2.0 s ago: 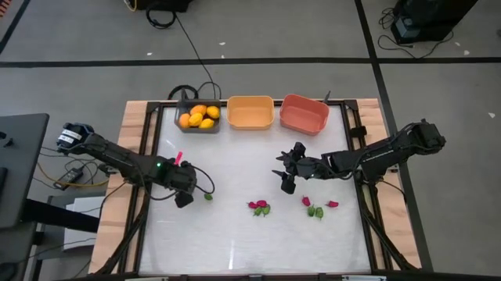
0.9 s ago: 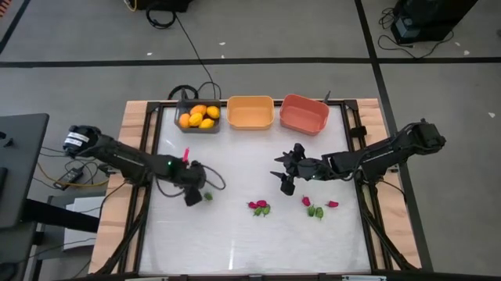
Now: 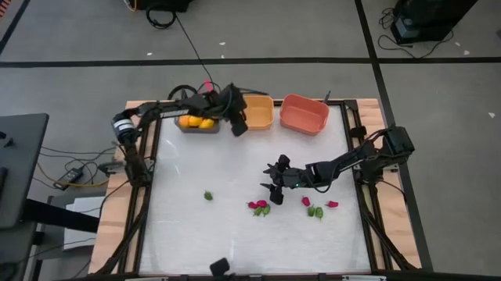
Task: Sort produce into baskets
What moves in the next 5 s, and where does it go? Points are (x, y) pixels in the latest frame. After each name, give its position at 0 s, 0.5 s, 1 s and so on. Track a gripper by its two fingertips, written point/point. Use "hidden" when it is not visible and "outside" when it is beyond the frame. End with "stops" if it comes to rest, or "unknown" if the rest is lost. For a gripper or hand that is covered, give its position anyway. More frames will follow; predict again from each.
red pepper: (252, 205) (252, 205) (252, 205) (252, 205) (252, 205) (252, 205) (254, 205) (254, 203) hidden (247, 123) (245, 109)
robot's left gripper: (241, 115)/(243, 119) (240, 110)/(243, 116) (232, 127)/(233, 134) (218, 171)/(217, 179) (240, 190)/(239, 198) (253, 198)/(250, 206) (255, 203)/(253, 210) (255, 202)/(255, 203) (255, 166)/(255, 167) (247, 127)/(247, 128) (244, 107)/(244, 107)
robot's right gripper: (261, 184)/(264, 172) (261, 185)/(264, 173) (261, 185)/(264, 173) (261, 186)/(264, 174) (260, 186)/(263, 174) (263, 186)/(265, 174) (263, 186)/(266, 174) (263, 186)/(266, 174) (263, 187)/(266, 175) (265, 181)/(267, 169) (264, 172)/(268, 161)

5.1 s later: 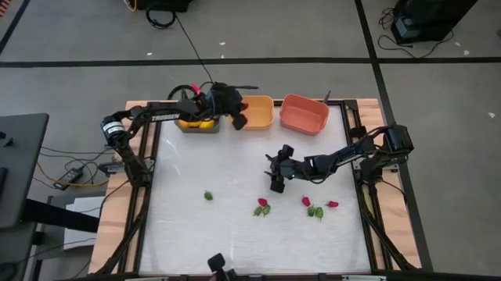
red pepper: (244, 106) (262, 119) stops
red pepper: (262, 202) (262, 202) (262, 202) (262, 202) (262, 202) (262, 199) (261, 186) (260, 173) (255, 144) (250, 115) (252, 118)
robot's left gripper: (244, 105)/(245, 106) (242, 103)/(246, 109) (245, 110)/(248, 116) (250, 119)/(253, 127) (258, 161)/(257, 170) (267, 190)/(265, 199) (266, 196)/(264, 203) (262, 189)/(262, 189) (258, 143)/(258, 143) (247, 108)/(248, 109) (251, 111)/(254, 115)
robot's right gripper: (265, 172)/(269, 160) (264, 164)/(268, 153) (261, 160)/(265, 149) (261, 166)/(265, 155) (271, 178)/(276, 167) (280, 177)/(287, 167) (281, 183)/(287, 172) (283, 187)/(289, 176) (289, 189)/(295, 178) (289, 189)/(295, 179) (302, 194)/(307, 184)

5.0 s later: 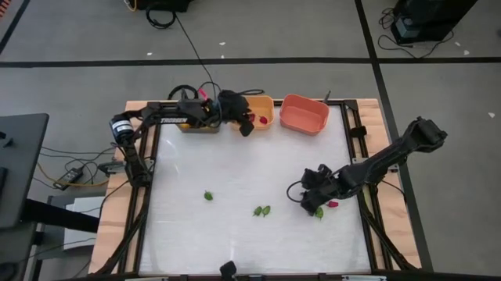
red pepper: (333, 205) (333, 205) (333, 205) hidden hidden (309, 187) (293, 180) (286, 175) stops
robot's left gripper: (251, 111)/(254, 115) (269, 138)/(269, 142) (272, 159)/(272, 164) (271, 162)/(271, 166) (268, 163)/(269, 168) (271, 165)/(271, 170) (277, 172)/(277, 179) (282, 169)/(281, 176) (281, 173)/(280, 178) (282, 171)/(281, 179) (284, 174)/(283, 183)
robot's right gripper: (302, 194)/(307, 184) (322, 198)/(326, 191) (337, 209)/(341, 201) (334, 208)/(337, 200) (329, 203)/(330, 202) (309, 181)/(309, 181) (295, 179)/(295, 179) (289, 177)/(289, 177) (291, 174)/(291, 174) (289, 179)/(289, 178) (287, 178)/(287, 178)

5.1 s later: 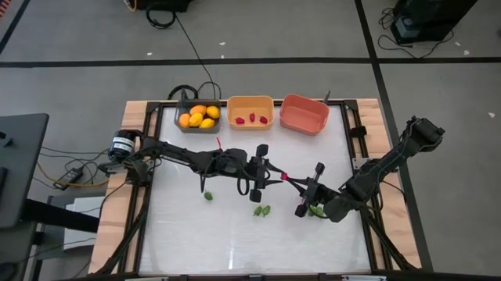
red pepper: (284, 176) (284, 176) (274, 148) (250, 108) (256, 115) stops
red pepper: (306, 201) (306, 201) (306, 201) (306, 201) (306, 201) (306, 201) (306, 201) hidden (286, 191) (282, 191) (277, 191)
robot's left gripper: (284, 174)/(283, 182) (283, 176)/(283, 177) (273, 148)/(273, 149) (249, 107)/(252, 110) (247, 107)/(254, 116) (252, 130)/(257, 142) (258, 158)/(260, 171) (261, 178)/(262, 192) (265, 179)/(266, 193) (271, 181)/(271, 196) (275, 184)/(274, 195)
robot's right gripper: (287, 178)/(287, 178) (287, 179)/(287, 177) (292, 169)/(297, 163) (294, 163)/(299, 158) (293, 169)/(297, 163) (293, 188)/(295, 181) (303, 196)/(305, 188) (306, 205)/(308, 197) (293, 193)/(293, 191) (278, 194)/(278, 192) (275, 194)/(275, 192)

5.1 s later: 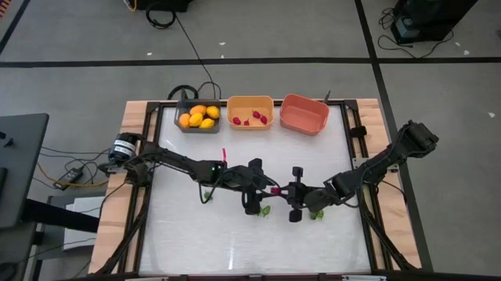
red pepper: (276, 190) hidden hidden hidden (250, 123) stops
green pepper: (208, 196) (208, 196) (208, 196) (208, 196) (208, 196) hidden hidden hidden (154, 230) hidden hidden
robot's left gripper: (274, 185)/(274, 195) (274, 187)/(274, 190) (253, 130)/(254, 131) (236, 110)/(240, 114) (235, 127)/(239, 134) (216, 179)/(216, 188) (211, 193)/(210, 202) (204, 189)/(204, 191) (177, 219)/(178, 226) (155, 227)/(159, 238) (150, 225)/(152, 232)
robot's right gripper: (275, 192)/(275, 190) (274, 191)/(275, 186) (276, 177)/(280, 169) (279, 174)/(283, 167) (279, 184)/(282, 176) (271, 194)/(274, 186) (263, 187)/(265, 179) (263, 189)/(265, 181) (263, 186)/(264, 177) (257, 178)/(258, 170) (257, 182)/(258, 174)

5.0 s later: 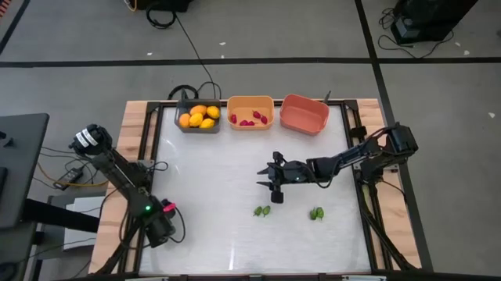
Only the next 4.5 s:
green pepper: hidden hidden hidden hidden (239, 174) (243, 172) (244, 170) (255, 154) (274, 133) hidden
robot's left gripper: (150, 225)/(152, 232) (185, 214)/(187, 219) (229, 200)/(230, 206) (243, 175)/(244, 181) (246, 170)/(247, 176) (247, 168)/(248, 174) (247, 168)/(248, 174) (243, 167)/(246, 178) (242, 177)/(246, 187) (249, 184)/(251, 194)
robot's right gripper: (257, 182)/(258, 174) (256, 183)/(256, 174) (256, 198)/(254, 189) (255, 195)/(253, 189) (247, 185)/(246, 178) (246, 179)/(246, 175) (247, 171)/(247, 170) (255, 157)/(255, 157) (270, 135)/(270, 135) (287, 114)/(287, 114)

